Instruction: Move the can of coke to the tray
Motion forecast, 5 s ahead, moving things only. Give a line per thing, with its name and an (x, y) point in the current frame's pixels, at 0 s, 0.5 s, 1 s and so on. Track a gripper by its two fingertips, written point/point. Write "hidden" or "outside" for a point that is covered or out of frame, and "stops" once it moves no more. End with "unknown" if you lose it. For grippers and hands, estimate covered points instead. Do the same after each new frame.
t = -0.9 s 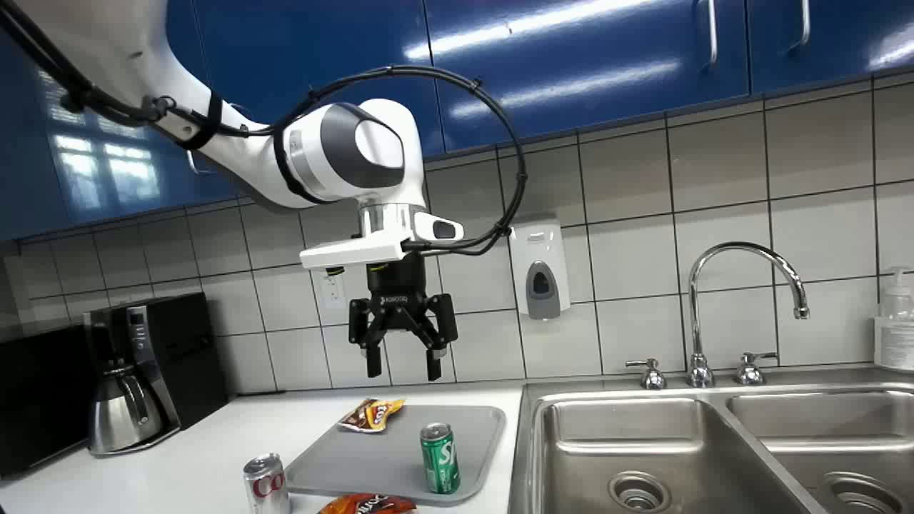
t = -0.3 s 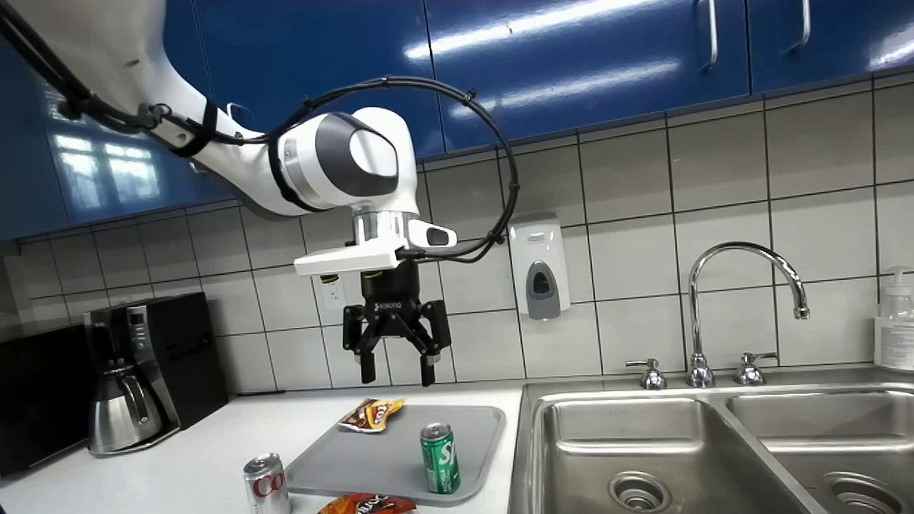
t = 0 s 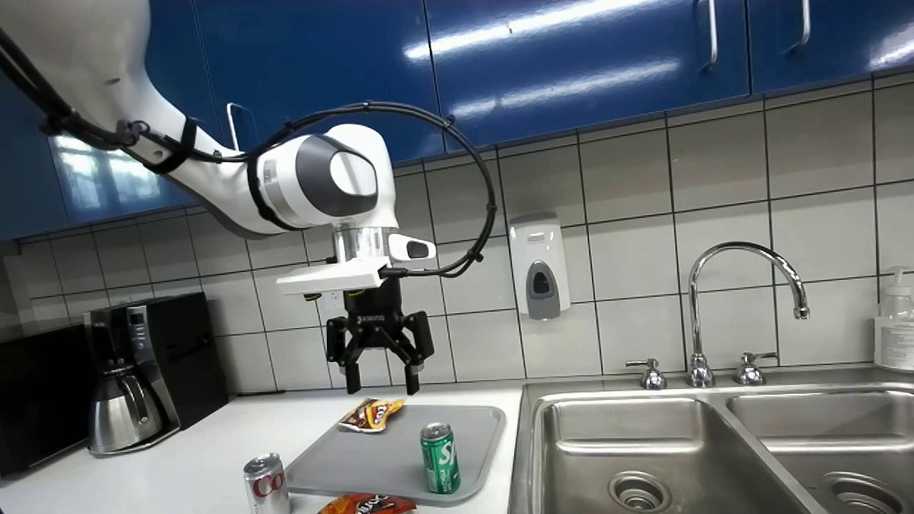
gripper: (415, 393)/(358, 394) (380, 407)/(324, 411) (346, 412)/(291, 418) (313, 419)/(259, 428) (282, 431)/(229, 441) (270, 444)/(218, 454) (274, 459)/(223, 468) (278, 468)/(228, 477) (283, 474)/(235, 483) (290, 479)/(242, 487) (284, 487)/(251, 493)

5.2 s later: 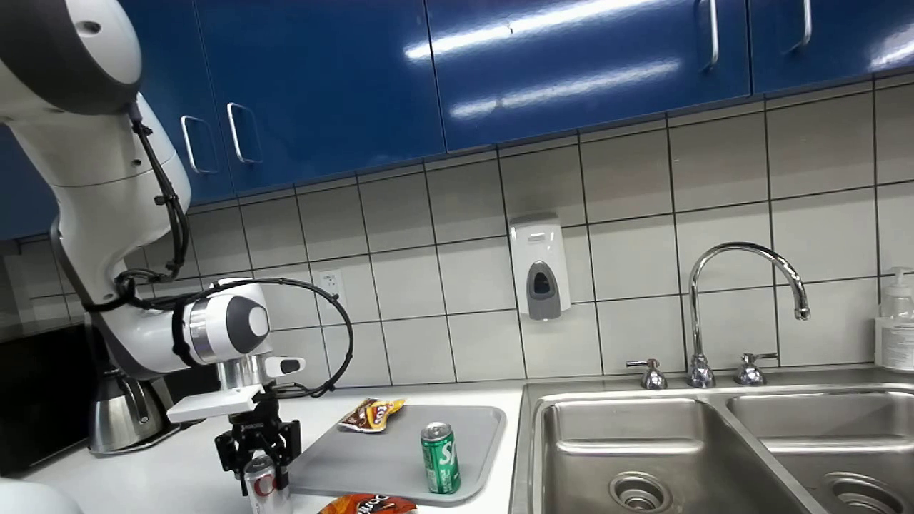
silver Diet Coke can: (267, 490) (266, 482) (267, 466) (279, 451) (294, 442) (312, 444) (321, 445) stops
gripper: (284, 487)/(252, 493) (282, 481)/(250, 487) (282, 460)/(250, 465) (293, 446)/(263, 451) (307, 437)/(280, 441) (324, 438)/(298, 442) (333, 441)/(309, 444) (333, 430)/(297, 434) (347, 421)/(312, 425) (348, 402)/(314, 406) (339, 389)/(303, 392)

